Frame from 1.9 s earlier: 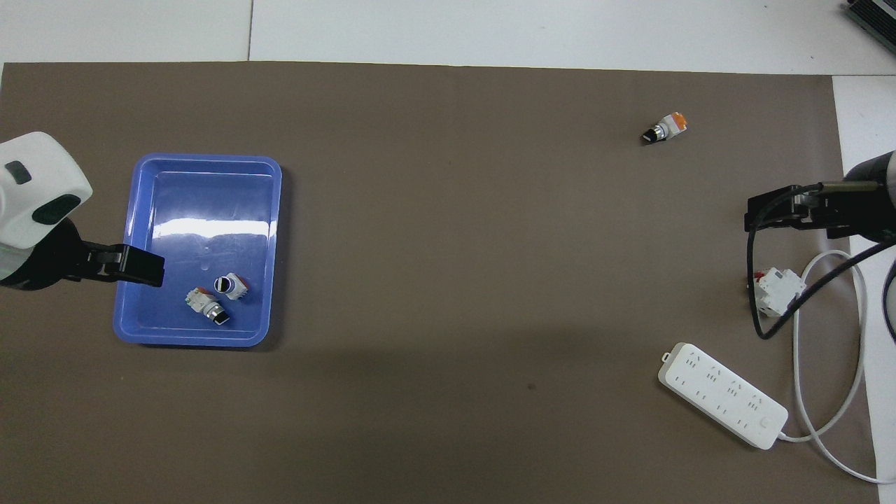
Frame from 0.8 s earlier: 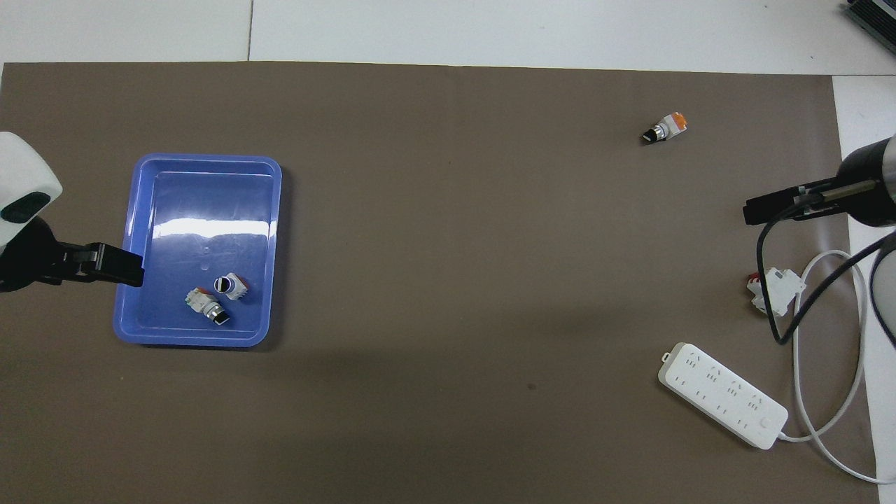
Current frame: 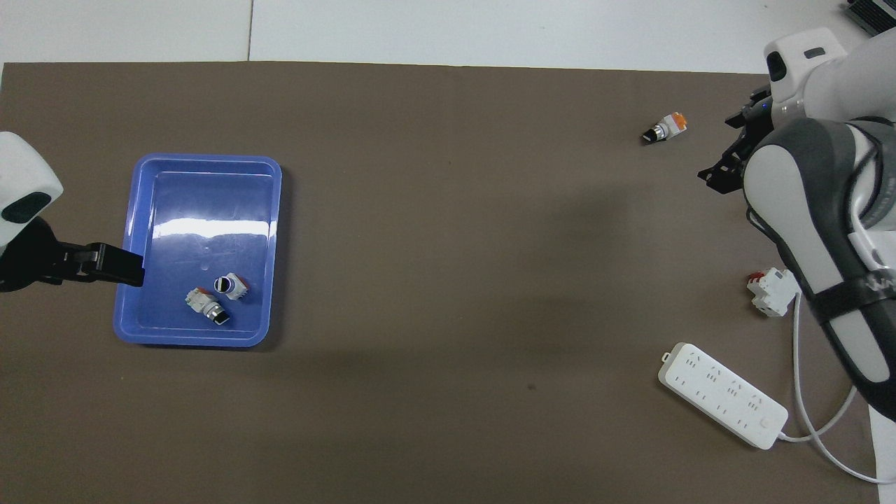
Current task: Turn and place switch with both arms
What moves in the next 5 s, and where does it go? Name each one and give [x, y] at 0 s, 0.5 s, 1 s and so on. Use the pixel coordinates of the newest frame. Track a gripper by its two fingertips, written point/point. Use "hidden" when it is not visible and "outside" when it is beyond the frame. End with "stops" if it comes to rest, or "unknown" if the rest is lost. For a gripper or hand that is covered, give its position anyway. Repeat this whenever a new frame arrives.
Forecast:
white and orange switch with black knob: [665, 127] [665, 127] [665, 127] [665, 127] [665, 127] [665, 127] [667, 127] [671, 143] [615, 190] [535, 227] [475, 242]
robot's left gripper: [136, 276]/[59, 275] [148, 275]/[73, 273] [148, 278]/[73, 272] [149, 282]/[75, 276] [150, 286]/[76, 281] [151, 288]/[78, 282] [152, 279]/[79, 274] [167, 287]/[95, 280] [232, 311]/[172, 308] [299, 303]/[257, 322] [397, 277]/[375, 309]
robot's right gripper: [724, 123]/[701, 173] [683, 122]/[693, 172] [667, 118]/[691, 161] [670, 110]/[694, 151] [665, 106]/[688, 146] [660, 106]/[680, 145] [668, 116]/[673, 136] [677, 120]/[679, 144] [635, 168]/[637, 196] [529, 220]/[533, 250] [468, 226]/[471, 257]

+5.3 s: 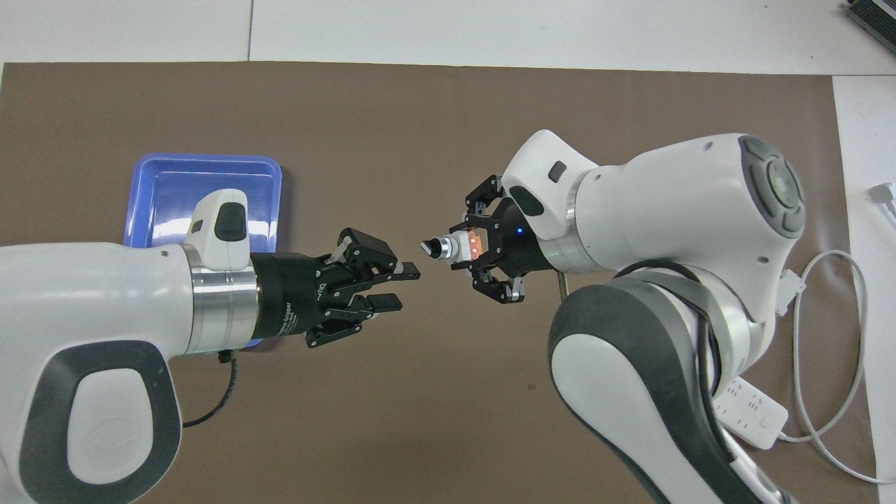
white and orange switch with black knob: [454, 246] [436, 253] [441, 248] [442, 246] [443, 245] [445, 244] stops
robot's left gripper: [415, 263]/[400, 293] [413, 238]/[403, 265] [408, 234]/[399, 260] [408, 232]/[400, 258] [419, 229]/[411, 254] [418, 230]/[411, 250] [416, 237]/[414, 243] [417, 237]/[414, 243] [416, 236]/[415, 243] [418, 235]/[419, 242] [419, 237]/[422, 244]
robot's right gripper: [451, 233]/[453, 264] [433, 238]/[435, 270] [438, 234]/[440, 266] [440, 231]/[441, 263] [440, 230]/[441, 261] [440, 229]/[442, 261] [441, 228]/[442, 260] stops

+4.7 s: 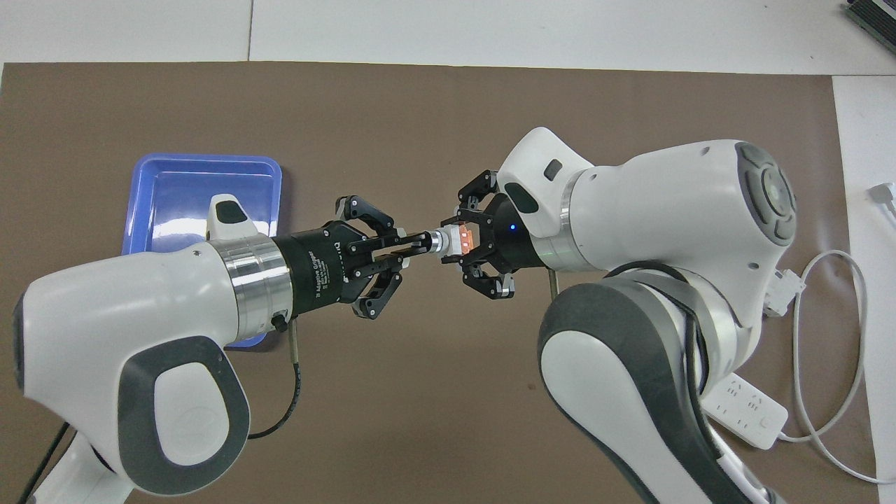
white and orange switch with black knob: [449, 241] [450, 242] [448, 245] [445, 246] [445, 246] [418, 248] [391, 252] [322, 263] [244, 280] [195, 286] [156, 286]
robot's left gripper: [419, 235]/[421, 243] [420, 238]/[423, 245] [418, 243]/[423, 247] [415, 245]/[420, 248] [414, 245]/[420, 248] [395, 247]/[400, 251] [364, 249]/[367, 255] [301, 258]/[301, 264] [217, 275]/[213, 280] [139, 301]/[134, 303] [123, 288]/[117, 289]
robot's right gripper: [446, 225]/[448, 257] [447, 226]/[449, 258] [446, 229]/[448, 260] [443, 231]/[445, 262] [443, 231]/[445, 262] [453, 205]/[456, 276] [519, 177]/[506, 246] [628, 152]/[592, 209] [729, 163]/[669, 181] [818, 195]/[746, 189] [820, 217]/[746, 201]

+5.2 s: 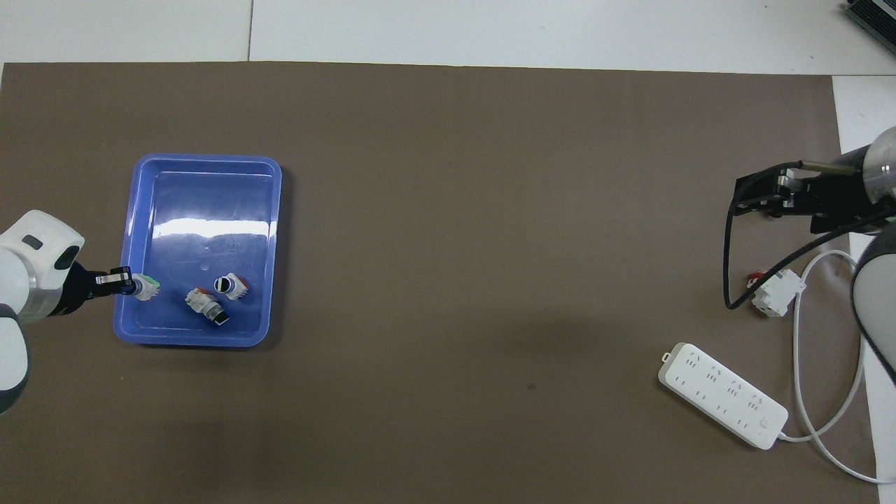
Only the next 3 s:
white and orange switch with black knob: [141, 286] [143, 277] [147, 259] stops
robot's left gripper: [128, 281]/[116, 284] [113, 277]/[82, 282] [99, 294]/[59, 296] [131, 289]/[58, 285] [139, 265]/[62, 255] [144, 261]/[68, 251] [149, 259]/[75, 250]

